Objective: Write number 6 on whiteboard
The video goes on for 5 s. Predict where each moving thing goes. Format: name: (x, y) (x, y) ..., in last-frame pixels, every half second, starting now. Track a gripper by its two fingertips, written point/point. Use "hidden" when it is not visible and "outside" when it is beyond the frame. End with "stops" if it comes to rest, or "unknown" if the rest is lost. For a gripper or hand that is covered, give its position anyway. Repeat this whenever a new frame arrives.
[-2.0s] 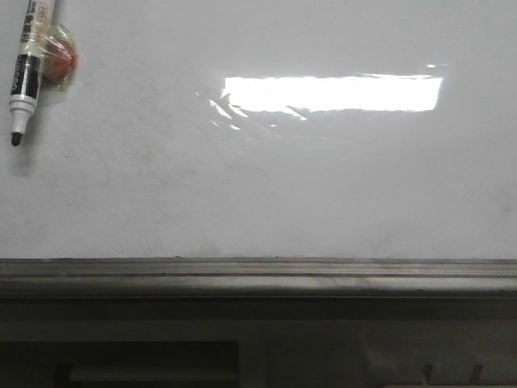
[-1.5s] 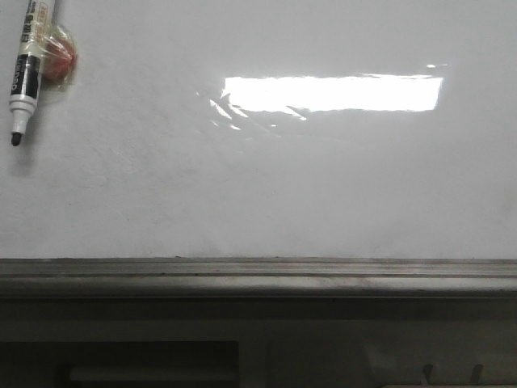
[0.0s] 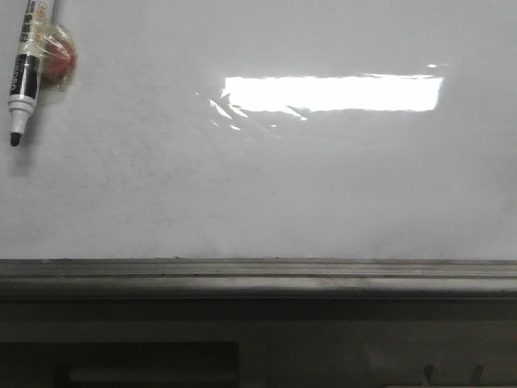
black whiteboard marker with taped red magnet: (32, 61) (32, 61) (32, 61) (30, 63) (45, 65) (106, 66) (161, 72) (165, 69) (170, 66) (211, 43) (254, 39)
left gripper: outside outside outside (40, 87)/(15, 77) (53, 96)/(36, 82) (93, 123)/(84, 93) (130, 141)/(124, 95) (130, 125)/(116, 71) (131, 110)/(107, 46) (82, 47)/(73, 16) outside
right gripper: outside outside outside outside outside outside (344, 41)/(331, 16) (296, 44)/(276, 18) (248, 46)/(222, 21) (271, 24)/(245, 6) (307, 22)/(281, 7)

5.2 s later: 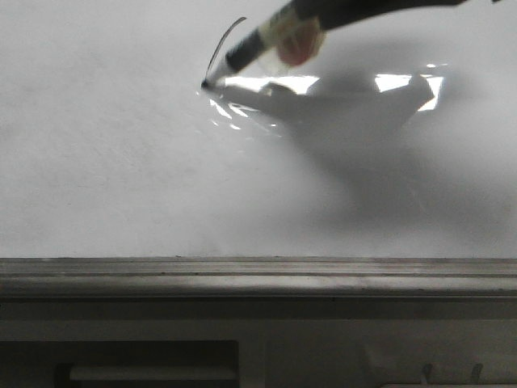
black whiteboard marker with taped red magnet: (271, 37) (265, 40) (260, 43) (264, 29) (264, 26) (263, 30) (259, 32) (217, 29) (63, 14) (63, 36) (64, 58)
left gripper: outside outside outside (207, 24)/(182, 2) (245, 35)/(216, 20) (265, 46)/(239, 37) (260, 50)/(237, 43) (257, 53)/(234, 47) outside outside (73, 73)/(55, 71)

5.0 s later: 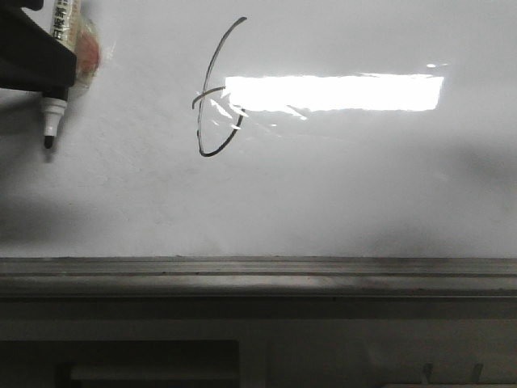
black whiteboard marker with taped red magnet: (64, 58) (59, 61) (53, 65) stops

